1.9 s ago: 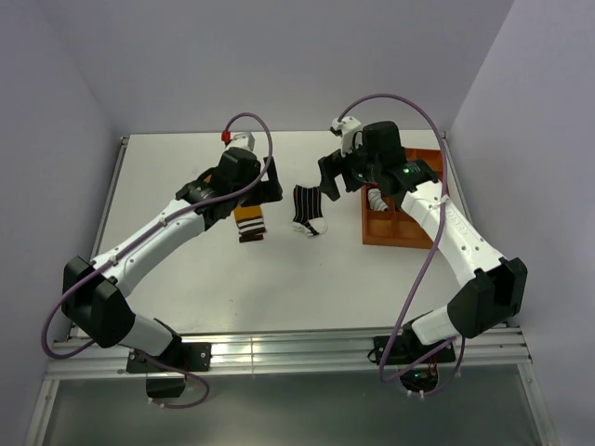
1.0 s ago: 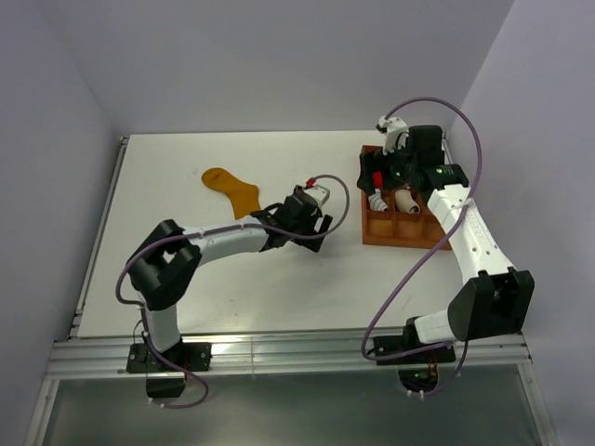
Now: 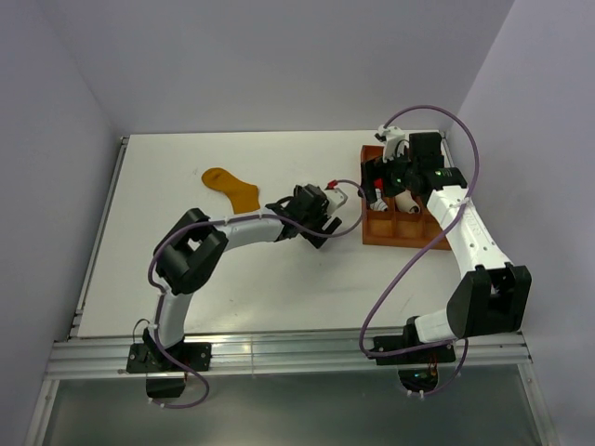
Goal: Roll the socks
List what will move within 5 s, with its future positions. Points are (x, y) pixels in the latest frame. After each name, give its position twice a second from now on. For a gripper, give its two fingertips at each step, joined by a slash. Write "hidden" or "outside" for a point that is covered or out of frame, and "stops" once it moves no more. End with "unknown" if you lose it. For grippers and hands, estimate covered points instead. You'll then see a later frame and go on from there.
black striped sock: (309, 210) (308, 221) (308, 233) (307, 239) (307, 242) (307, 242) (307, 241) (308, 239) (310, 242) (313, 249) (313, 250)
robot's left gripper: (307, 220)/(324, 237) (306, 227)/(325, 238) (303, 249)/(323, 259) (294, 232)/(316, 238) (245, 192)/(270, 181) (230, 185)/(255, 173) (228, 184)/(253, 172) (230, 193)/(254, 182) (260, 211)/(268, 210) (295, 244)/(301, 245) (308, 263)/(316, 266)
robot's right gripper: (360, 192)/(384, 181) (360, 195)/(383, 183) (359, 208)/(377, 195) (357, 228)/(371, 211) (319, 268)/(324, 247) (310, 273)/(313, 254) (305, 271)/(307, 261) (305, 257)/(306, 256) (311, 270)/(311, 270) (317, 274)/(317, 274) (317, 272)/(317, 272)

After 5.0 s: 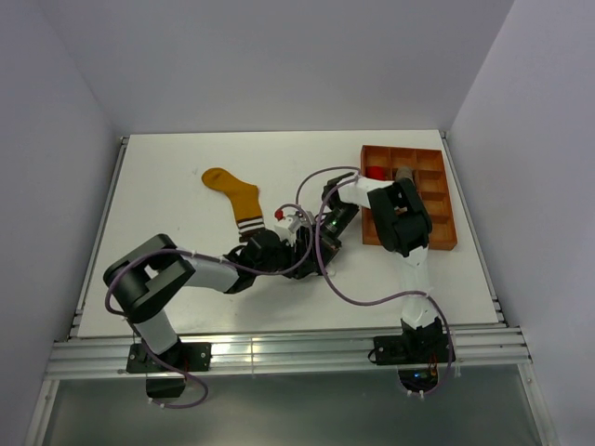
robot's left gripper: (308, 264)/(317, 267) (312, 266)/(319, 269) (319, 270)/(319, 270) (311, 268)/(311, 268) (308, 271)/(308, 271) (306, 273)/(306, 273) (305, 274)/(305, 274) (299, 275)/(304, 271) (284, 261)/(288, 258) (282, 254)/(287, 252) (301, 259)/(310, 262)
robot's right gripper: (317, 272)/(317, 271) (319, 270)/(319, 270) (321, 270)/(322, 270) (328, 255)/(333, 250) (327, 263)/(330, 246) (315, 282)/(313, 266) (310, 275)/(309, 267) (308, 276)/(308, 275) (316, 278)/(316, 277) (318, 272)/(318, 271) (319, 273)/(319, 273)

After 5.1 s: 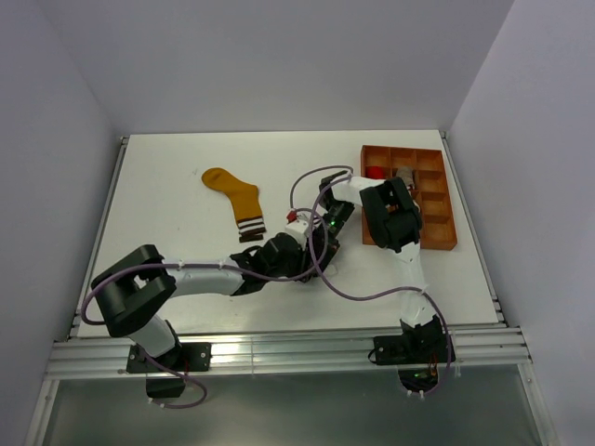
black striped sock: (314, 257) (314, 257) (314, 257) (314, 259) (313, 263) (311, 268) (309, 268) (309, 268) (309, 268) (310, 271) (311, 265)
robot's left gripper: (306, 263)/(317, 267) (310, 263)/(321, 269) (310, 266)/(318, 271) (313, 270)/(314, 270) (314, 274)/(315, 274) (308, 282)/(308, 282) (306, 283)/(307, 282) (306, 283)/(307, 282) (303, 282)/(304, 281) (295, 270)/(300, 266) (279, 261)/(282, 260)
robot's right gripper: (319, 273)/(319, 273) (319, 273)/(319, 272) (319, 272)/(320, 272) (319, 272)/(320, 271) (327, 270)/(329, 265) (336, 254)/(340, 240) (321, 293)/(319, 274) (316, 291)/(313, 278) (310, 282)/(309, 279) (315, 283)/(314, 281) (317, 277)/(317, 275)

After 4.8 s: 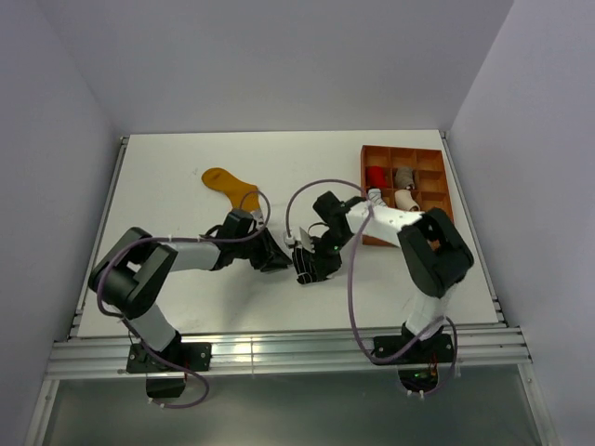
robot's left gripper: (287, 265)/(291, 261) (282, 258)/(290, 257) (305, 257)/(314, 262) (309, 269)/(316, 274) (310, 272)/(312, 273) (314, 272)/(314, 272) (306, 274)/(306, 274) (306, 281)/(306, 281) (305, 281)/(305, 281) (304, 280)/(305, 279) (295, 275)/(299, 272)
robot's right gripper: (318, 278)/(318, 276) (316, 277)/(316, 276) (315, 278)/(316, 277) (317, 277)/(317, 276) (318, 276)/(319, 275) (323, 274)/(326, 271) (334, 253)/(339, 241) (323, 286)/(323, 264) (314, 290)/(311, 276) (311, 282)/(310, 276) (311, 281)/(311, 277)

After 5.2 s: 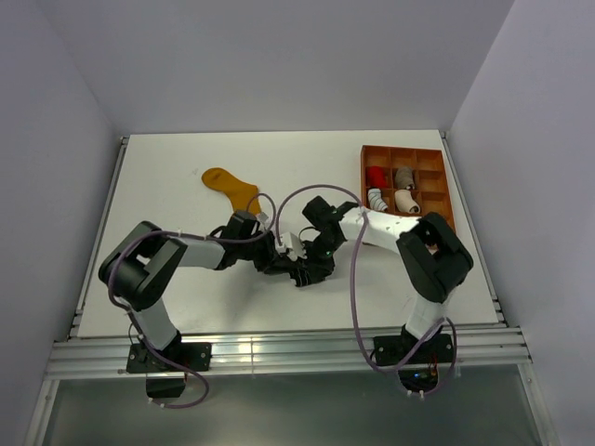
robot's left gripper: (291, 268)/(295, 265) (273, 252)/(277, 250) (293, 256)/(304, 260) (299, 268)/(309, 273) (305, 272)/(311, 276) (310, 276)/(312, 277) (310, 274)/(312, 274) (309, 276)/(310, 275) (308, 282)/(309, 281) stops
robot's right gripper: (313, 281)/(312, 277) (315, 282)/(314, 280) (314, 283)/(314, 282) (313, 282)/(314, 281) (315, 280)/(316, 280) (316, 278)/(318, 276) (326, 264)/(328, 261) (332, 257)/(336, 248) (333, 279)/(334, 258) (320, 289)/(317, 267) (320, 286)/(319, 275)

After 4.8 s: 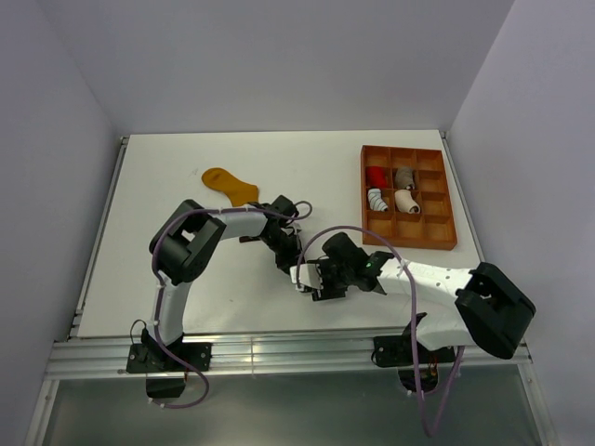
black striped sock: (313, 282) (312, 279) (311, 275) (312, 272) (313, 272) (315, 274) (319, 273) (327, 271) (334, 270) stops
robot's left gripper: (309, 281)/(310, 281) (307, 280)/(309, 279) (298, 266)/(302, 264) (280, 254)/(286, 252) (296, 256)/(306, 259) (301, 265)/(311, 270) (313, 267)/(313, 267) (320, 267)/(320, 267) (326, 267)/(326, 267) (328, 268)/(328, 268) (332, 269)/(332, 269)
robot's right gripper: (322, 291)/(319, 274) (320, 283)/(318, 276) (318, 278)/(318, 272) (319, 276)/(319, 272) (319, 276)/(319, 273) (320, 278)/(321, 276) (322, 279)/(325, 276) (328, 275)/(334, 270) (331, 254)/(338, 248) (351, 243)/(359, 230) (356, 250)/(364, 232)

